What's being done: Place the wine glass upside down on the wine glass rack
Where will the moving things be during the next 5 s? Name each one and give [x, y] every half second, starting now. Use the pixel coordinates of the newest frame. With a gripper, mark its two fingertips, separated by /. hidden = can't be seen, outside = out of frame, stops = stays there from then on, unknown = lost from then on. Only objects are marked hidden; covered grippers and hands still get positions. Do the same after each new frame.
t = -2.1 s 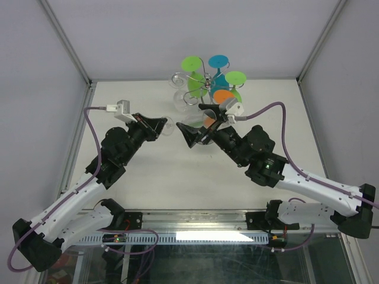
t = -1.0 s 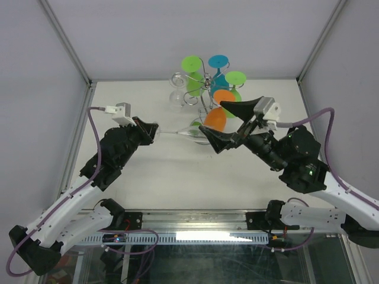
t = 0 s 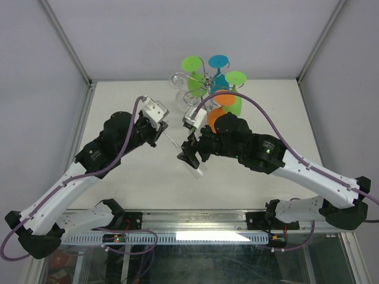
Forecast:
clear champagne flute: [185, 156] [190, 162] [191, 162] [191, 163] [192, 160] [192, 157] [192, 154] [194, 154] [196, 141] [198, 127] [197, 118]
robot's left gripper: [167, 124]/[168, 125] [177, 127]/[178, 128] [181, 128]/[181, 129] [182, 127]/[182, 128] [180, 126]/[181, 127] [178, 123]/[179, 124] [172, 113]/[182, 124] [162, 99]/[183, 117] [140, 87]/[166, 94] [138, 94]/[163, 99] [136, 95]/[161, 99]
robot's right gripper: [178, 156]/[187, 139] [178, 150]/[188, 138] [177, 154]/[186, 144] [179, 154]/[184, 148] [179, 153]/[182, 150] [178, 149]/[181, 145] [177, 146]/[180, 143] [184, 152]/[187, 149] [187, 147]/[190, 144] [192, 125]/[194, 122] [192, 111]/[194, 108]

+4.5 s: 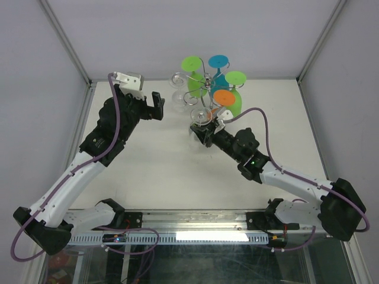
clear champagne flute: [198, 127] [197, 118] [196, 111] [197, 114] [198, 117] [197, 121] [195, 126] [193, 130] [191, 134] stops
robot's left gripper: [139, 94]/[163, 99] [136, 95]/[161, 99] [135, 95]/[160, 99] [133, 96]/[158, 100] [130, 98]/[155, 102] [130, 102]/[155, 110] [144, 95]/[166, 106] [160, 104]/[179, 117] [160, 108]/[178, 119] [157, 107]/[175, 116] [154, 107]/[172, 116]
robot's right gripper: [191, 125]/[194, 122] [192, 111]/[194, 109] [189, 106]/[192, 104] [188, 107]/[191, 105] [191, 113]/[194, 111] [194, 119]/[196, 117] [182, 142]/[183, 139] [175, 143]/[177, 139] [176, 136]/[177, 133] [179, 134]/[181, 131] [182, 133]/[183, 131]

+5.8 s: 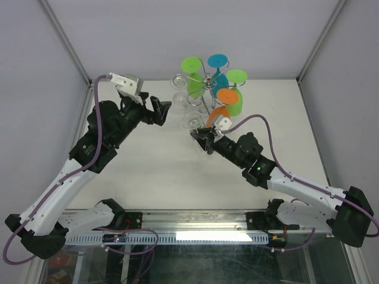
clear champagne flute: [198, 133] [204, 121] [204, 120] [200, 114] [198, 111] [197, 109] [196, 109] [195, 108] [198, 114] [203, 123] [198, 121]
robot's left gripper: [150, 94]/[171, 102] [152, 94]/[173, 101] [149, 93]/[170, 100] [142, 94]/[165, 100] [141, 95]/[163, 100] [141, 95]/[163, 100] [141, 96]/[163, 101] [143, 96]/[165, 103] [142, 96]/[165, 105] [144, 102]/[167, 113] [158, 110]/[176, 126]
robot's right gripper: [191, 132]/[193, 130] [200, 115]/[202, 113] [200, 112]/[202, 111] [197, 107]/[199, 106] [194, 104]/[197, 103] [193, 100]/[195, 99] [190, 101]/[193, 100] [189, 103]/[191, 102] [194, 110]/[196, 109] [198, 118]/[200, 117] [190, 126]/[192, 125]

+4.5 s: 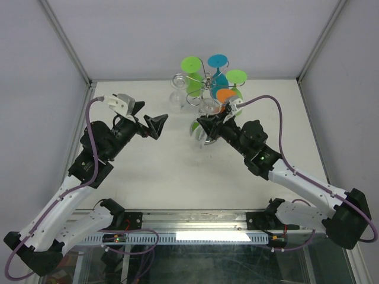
clear champagne flute: [204, 123] [198, 121] [189, 118] [179, 119] [175, 121] [175, 121] [174, 122] [172, 123] stops
robot's left gripper: [145, 102]/[167, 114] [158, 110]/[176, 127] [171, 115]/[185, 135] [177, 117]/[187, 132] [180, 119]/[185, 126] [179, 118]/[184, 124] [179, 118]/[184, 124] [179, 118]/[184, 124] [178, 113]/[185, 123] [180, 116]/[183, 120] [181, 116]/[184, 119]
robot's right gripper: [198, 118]/[200, 117] [190, 126]/[191, 124] [182, 113]/[184, 112] [170, 118]/[171, 117] [168, 116]/[170, 115] [169, 113]/[173, 110] [171, 106]/[176, 103] [175, 104]/[175, 104] [174, 106]/[174, 106] stops

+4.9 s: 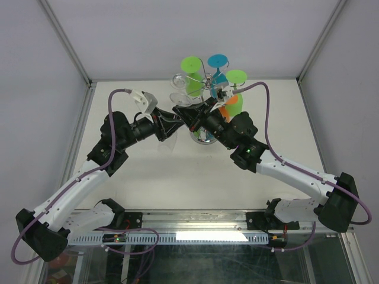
robot's left gripper: [181, 116]/[184, 120] [177, 112]/[186, 122] [175, 111]/[186, 122] [177, 112]/[184, 120] [181, 117]/[183, 118] [182, 118]/[182, 119] [178, 115]/[178, 115] [176, 113]/[177, 114] [175, 115]/[176, 116] [177, 116]/[178, 117] [178, 117]/[179, 117]
robot's right gripper: [174, 107]/[174, 107] [174, 108]/[174, 108] [174, 110]/[174, 109] [175, 111]/[175, 110] [175, 111]/[175, 111] [175, 112]/[175, 111] [173, 113]/[178, 109] [174, 117]/[183, 110] [182, 122]/[193, 114] [193, 122]/[205, 112] [202, 110]/[215, 100]

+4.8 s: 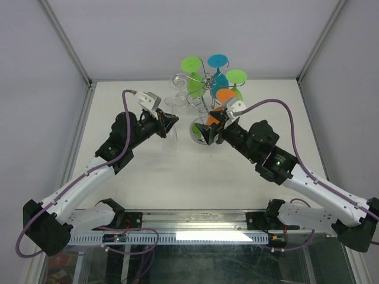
clear champagne flute: [171, 125] [176, 127] [181, 127] [185, 123] [186, 134] [192, 137] [201, 123] [200, 117] [199, 112] [196, 110] [194, 112]
robot's left gripper: [177, 116]/[178, 117] [180, 119]/[181, 119] [191, 117]/[192, 117] [194, 122]/[195, 123] [189, 125]/[190, 126] [202, 131]/[203, 132] [207, 117]/[208, 118] [205, 111]/[206, 112] [204, 105]/[205, 105] [199, 101]/[200, 102] [193, 104]/[194, 104]
robot's right gripper: [196, 123]/[209, 112] [216, 99]/[229, 93] [230, 99]/[242, 94] [227, 101]/[239, 97] [225, 102]/[238, 97] [225, 102]/[238, 98] [226, 103]/[239, 99] [226, 104]/[239, 99] [226, 104]/[238, 100] stops

